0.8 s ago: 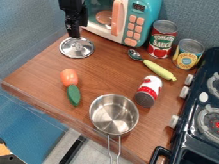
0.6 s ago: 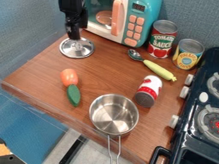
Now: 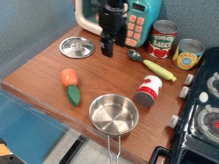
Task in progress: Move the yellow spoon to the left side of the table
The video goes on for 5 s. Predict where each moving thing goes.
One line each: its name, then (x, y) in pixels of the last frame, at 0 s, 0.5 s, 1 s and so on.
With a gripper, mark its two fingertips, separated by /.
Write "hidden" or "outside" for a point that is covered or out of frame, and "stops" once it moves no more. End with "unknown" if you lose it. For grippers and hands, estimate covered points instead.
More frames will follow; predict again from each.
spoon with yellow handle: (153, 66) (153, 66) (153, 66) (153, 66) (153, 66) (142, 54) (112, 43) (72, 44) (54, 55) (50, 65) (50, 65)
black robot gripper: (108, 56)/(120, 46) (137, 62)/(152, 53) (146, 71)/(162, 64) (147, 74)/(164, 67) (152, 74)/(161, 67) (142, 62)/(149, 54) (115, 51)/(119, 43) (78, 52)/(80, 43) (61, 61)/(63, 52) (59, 71)/(60, 61) (59, 71)/(60, 62)

